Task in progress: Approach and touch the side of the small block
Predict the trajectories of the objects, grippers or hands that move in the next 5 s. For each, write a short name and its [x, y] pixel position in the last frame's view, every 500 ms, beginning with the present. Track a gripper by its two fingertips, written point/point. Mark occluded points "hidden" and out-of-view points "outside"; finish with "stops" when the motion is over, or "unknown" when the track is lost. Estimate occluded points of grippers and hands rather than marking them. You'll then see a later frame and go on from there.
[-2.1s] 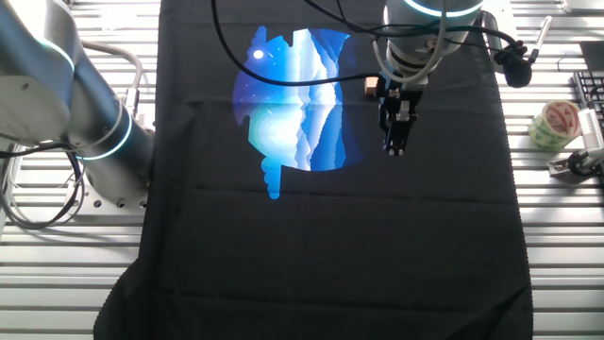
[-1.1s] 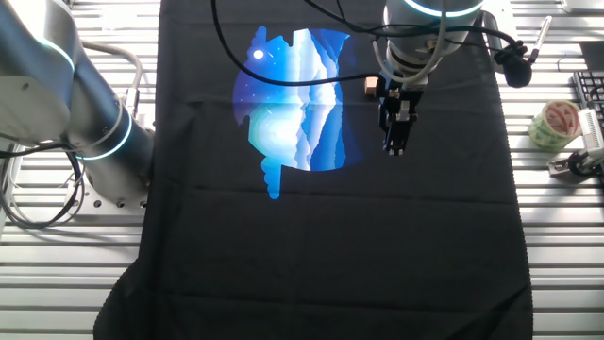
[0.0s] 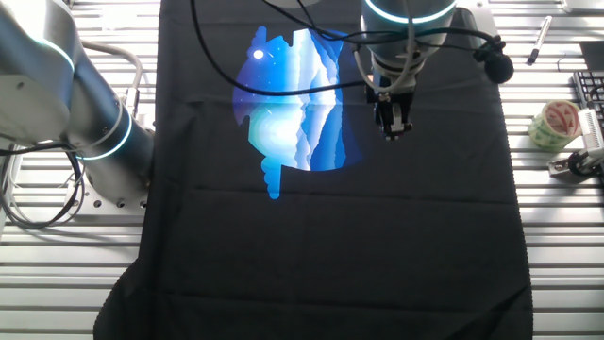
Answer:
black two-finger robot gripper: [388, 139]/[397, 138] [386, 135]/[404, 133] [383, 133]/[405, 131] [379, 132]/[401, 131] [376, 130]/[398, 129] [375, 126]/[396, 125] [373, 122]/[394, 121] [373, 117]/[394, 116] stops

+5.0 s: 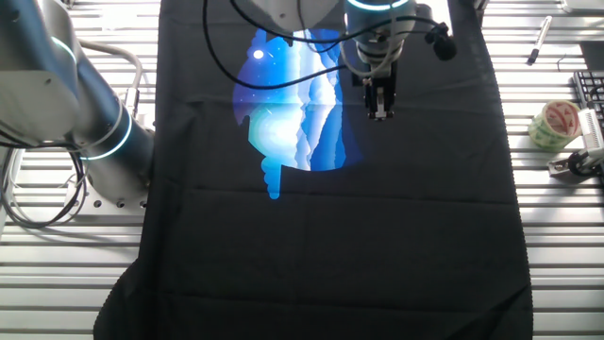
black two-finger robot gripper: [371, 117]/[391, 116] [373, 116]/[392, 114] [373, 117]/[392, 115] [375, 119]/[395, 117] [382, 122]/[402, 119] [386, 123]/[405, 120] [387, 122]/[406, 119] [388, 122]/[407, 118] [387, 122]/[406, 119] [385, 123]/[404, 121] [383, 122]/[401, 121]

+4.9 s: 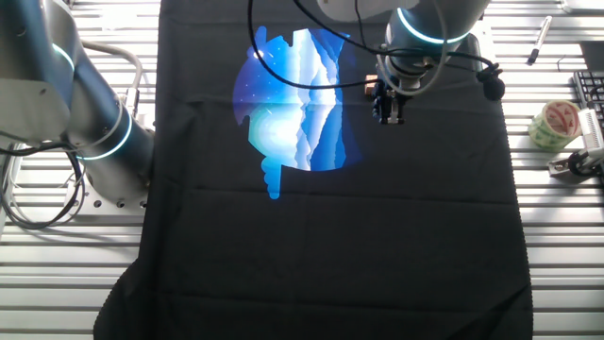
black two-finger robot gripper: [382, 123]/[401, 122] [382, 119]/[400, 119] [379, 117]/[396, 117] [377, 114]/[394, 114] [375, 112]/[392, 112] [373, 110]/[390, 110] [372, 108]/[389, 109] [372, 106]/[389, 107] stops

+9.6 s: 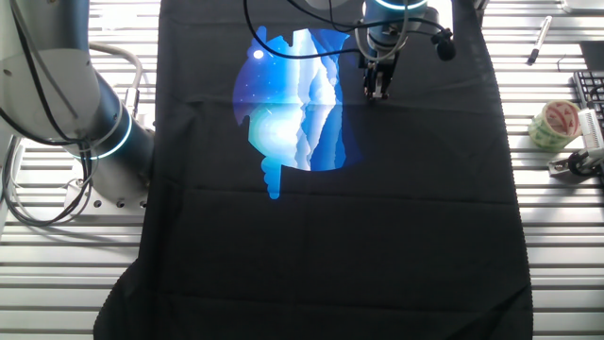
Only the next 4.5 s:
black two-finger robot gripper: [369, 96]/[386, 97] [369, 96]/[386, 97] [369, 96]/[385, 97] [369, 96]/[385, 96] [369, 96]/[385, 97] [368, 103]/[385, 103] [369, 102]/[386, 101] [366, 94]/[384, 93] [362, 90]/[380, 88] [358, 86]/[376, 84]

